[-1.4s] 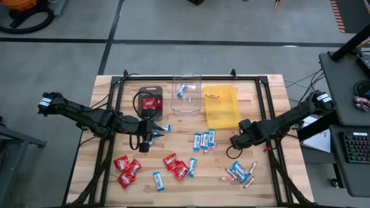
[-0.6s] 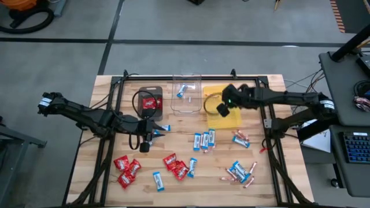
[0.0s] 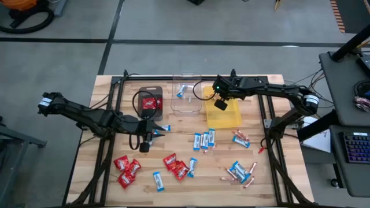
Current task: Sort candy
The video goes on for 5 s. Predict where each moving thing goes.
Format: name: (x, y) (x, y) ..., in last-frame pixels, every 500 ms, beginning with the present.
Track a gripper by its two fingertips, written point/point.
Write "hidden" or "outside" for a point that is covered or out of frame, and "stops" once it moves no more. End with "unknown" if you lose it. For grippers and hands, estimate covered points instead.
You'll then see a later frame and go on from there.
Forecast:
red candy packet: (171, 162) (171, 162) (171, 162) (171, 162) (171, 162) (171, 161) (168, 154) (160, 127) (151, 101) (150, 103) (150, 105)
robot's left gripper: (165, 131)/(165, 135) (166, 132)/(165, 136) (165, 142)/(164, 146) (171, 149)/(169, 157) (173, 153)/(171, 161) (172, 155)/(171, 159) (169, 155)/(169, 155) (160, 128)/(160, 128) (144, 97)/(144, 97) (146, 100)/(146, 100) (145, 100)/(146, 103)
robot's right gripper: (222, 92)/(223, 92) (218, 96)/(218, 95) (213, 116)/(213, 116) (211, 135)/(211, 135) (210, 145)/(210, 144) (207, 149)/(207, 148) stops

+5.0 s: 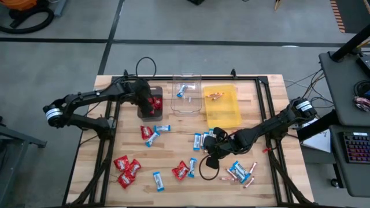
blue candy bar: hidden hidden (241, 142) (241, 142) (241, 142) (241, 142) hidden hidden (205, 124) (188, 100) (186, 88)
robot's left gripper: (145, 100)/(146, 103) (151, 102)/(153, 106) (163, 114)/(164, 118) (165, 121)/(165, 125) (165, 121)/(165, 125) (165, 121)/(165, 125) (165, 121)/(165, 125) (164, 123)/(165, 127) (162, 130)/(162, 134) (159, 136)/(159, 140) (158, 137)/(159, 141)
robot's right gripper: (205, 148)/(205, 148) (210, 146)/(210, 146) (221, 146)/(221, 146) (235, 143)/(238, 139) (241, 146)/(245, 140) (239, 146)/(242, 141) (239, 144)/(239, 144) (228, 145)/(228, 144) (205, 129)/(205, 128) (188, 98)/(188, 98) (187, 85)/(187, 84)

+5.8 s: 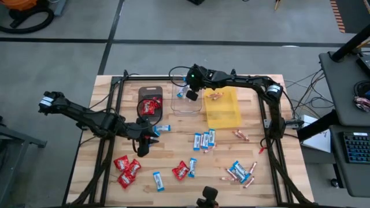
blue candy bar: (187, 86) (189, 88) hidden (192, 94) stops
red candy packet: hidden hidden hidden hidden (146, 132) hidden hidden hidden (150, 138) (149, 114) (150, 110)
blue candy bar: (152, 139) (152, 139) (152, 139) (152, 139) (152, 139) (153, 139) (153, 139) (154, 140) (157, 145) stops
robot's left gripper: (158, 137)/(158, 141) (158, 137)/(158, 141) (158, 138)/(158, 141) (152, 139)/(153, 143) (144, 135)/(146, 138) (143, 129)/(148, 134) (143, 131)/(146, 135) (145, 137)/(145, 137) (148, 137)/(148, 137) (148, 115)/(148, 115) (146, 104)/(146, 104)
robot's right gripper: (191, 84)/(191, 83) (190, 86)/(192, 83) (188, 87)/(190, 84) (191, 110)/(192, 107) (191, 121)/(191, 118) (191, 121)/(191, 118) (191, 122)/(191, 118) (191, 122)/(191, 119) stops

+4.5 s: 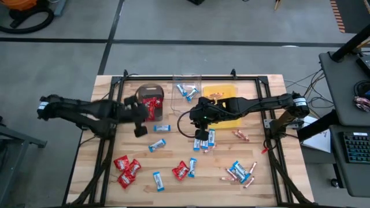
robot's left gripper: (148, 115)/(148, 115) (146, 104)/(146, 104) (147, 107)/(147, 107) (150, 110)/(150, 110) (148, 109)/(148, 109) (152, 108)/(152, 108) (163, 122)/(163, 122) (166, 140)/(166, 140) stops
robot's right gripper: (192, 123)/(192, 120) (193, 124)/(193, 120) (196, 125)/(196, 122) (197, 126)/(197, 123) (197, 126)/(197, 123) (199, 129)/(200, 126) (209, 145)/(209, 142) (211, 149)/(210, 146) (211, 150)/(210, 147) (211, 150)/(211, 150) (208, 150)/(208, 150)

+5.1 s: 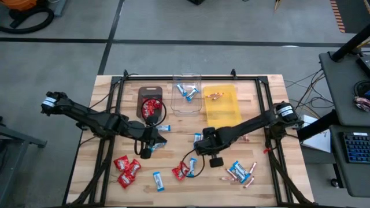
robot's right gripper: (208, 149)/(208, 149) (214, 113)/(214, 113) (220, 101)/(220, 101) (216, 102)/(216, 102) (213, 100)/(213, 99) (213, 100)/(213, 98) (221, 92)/(221, 91) (224, 91)/(224, 91) (224, 92)/(224, 92) (219, 96)/(219, 95) (220, 92)/(220, 92)

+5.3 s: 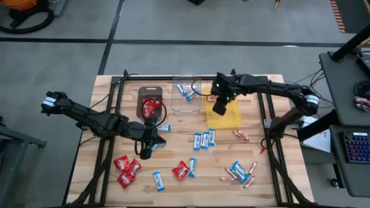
blue candy bar: (157, 145) (157, 145) (157, 145) (158, 145) (157, 144) (170, 138) (178, 132) (181, 130) (180, 130) (179, 122) (183, 96)
robot's left gripper: (165, 142)/(165, 142) (154, 143)/(154, 143) (154, 140)/(154, 147) (155, 143)/(155, 149) (155, 146)/(155, 146) (167, 140)/(167, 140) (178, 133)/(178, 133) (180, 131)/(180, 132) (180, 130)/(181, 131) (177, 127)/(179, 133) (167, 123)/(169, 129)
robot's right gripper: (216, 103)/(217, 103) (216, 135)/(216, 135) (215, 143)/(216, 143) (215, 143)/(215, 143) (215, 143)/(215, 143) (198, 136)/(198, 135) (184, 131)/(185, 126) (181, 130)/(182, 125) (181, 128)/(181, 127) (182, 119)/(182, 118) (185, 92)/(185, 92)

